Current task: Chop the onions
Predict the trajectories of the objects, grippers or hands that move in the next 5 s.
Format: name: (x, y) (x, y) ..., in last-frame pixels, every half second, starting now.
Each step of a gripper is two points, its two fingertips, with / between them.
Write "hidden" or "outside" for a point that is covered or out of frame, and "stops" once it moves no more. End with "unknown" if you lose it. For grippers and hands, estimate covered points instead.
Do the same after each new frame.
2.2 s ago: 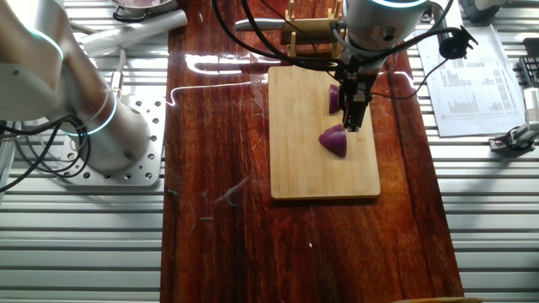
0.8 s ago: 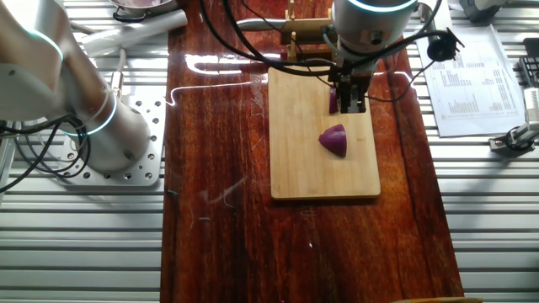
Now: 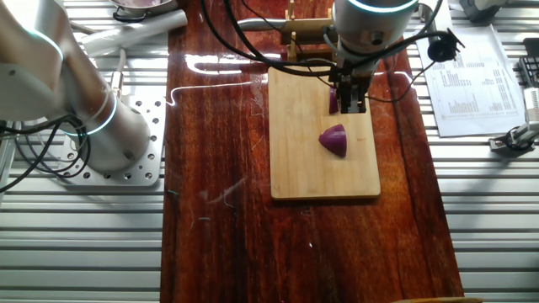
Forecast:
gripper: (343, 108)/(343, 108) (343, 108)/(343, 108) (343, 109)/(343, 109) (342, 108)/(342, 108) (343, 106)/(343, 106) (335, 83)/(335, 83) (333, 78)/(333, 78) (327, 49)/(327, 49) (323, 41)/(324, 46) (322, 26)/(325, 42) (321, 11)/(326, 38)

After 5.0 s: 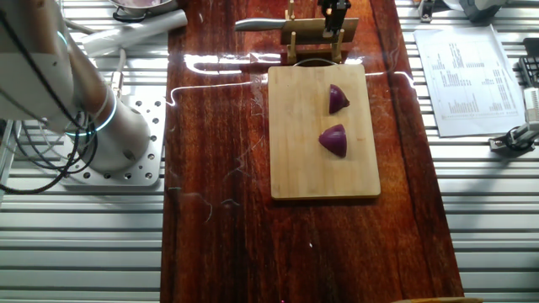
steel cleaver: (303, 29) (303, 29) (303, 29) (303, 29) (303, 29) (303, 29) (303, 29) (304, 29) (304, 28) (308, 25) (319, 21)
gripper: (321, 15)/(325, 38) (320, 11)/(324, 37) (311, 18)/(314, 39) (309, 21)/(312, 40) (309, 26)/(311, 44) (313, 26)/(315, 43) (310, 31)/(312, 43) (309, 31)/(311, 44) (310, 33)/(311, 39) (313, 32)/(313, 32) (320, 26)/(320, 26)

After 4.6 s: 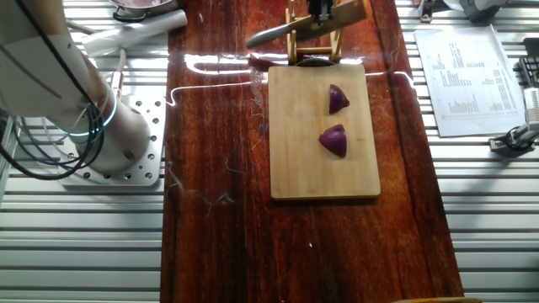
gripper: (315, 30)/(315, 30) (320, 27)/(320, 27) (318, 22)/(318, 22) (309, 23)/(309, 23) (307, 30)/(307, 30) (310, 28)/(310, 28) (304, 28)/(304, 28) (299, 30)/(299, 31) (301, 31)/(301, 31) (308, 28)/(308, 32) (308, 23)/(309, 35)

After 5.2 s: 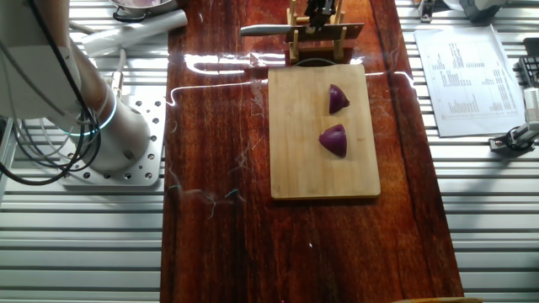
gripper: (308, 22)/(309, 34) (314, 17)/(315, 29) (325, 11)/(326, 24) (322, 12)/(324, 25) (313, 12)/(316, 27) (313, 7)/(317, 25) (314, 6)/(319, 25) (310, 10)/(314, 29) (309, 9)/(314, 28) (307, 11)/(312, 30) (307, 13)/(311, 30)

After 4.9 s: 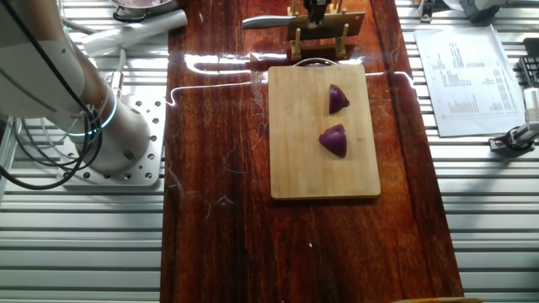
gripper: (307, 11)/(312, 30) (305, 19)/(309, 32) (305, 24)/(309, 37) (306, 23)/(309, 35) (306, 24)/(309, 36) stops

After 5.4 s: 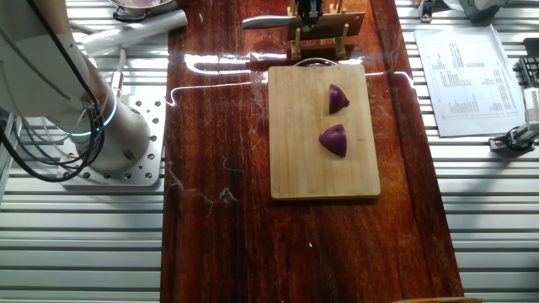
steel cleaver: (310, 25) (310, 23) (310, 22) (312, 18) (314, 12) (316, 8) (316, 7) (312, 4) (311, 5) (312, 13) (312, 20)
gripper: (304, 28)/(306, 34) (304, 30)/(305, 31) (304, 29)/(304, 30) (307, 21)/(307, 22) (312, 14)/(313, 14) (313, 14)/(313, 14) (312, 13)/(312, 14) (308, 7)/(308, 8) (309, 7)/(309, 7) (307, 25)/(307, 25) (307, 25)/(307, 26)

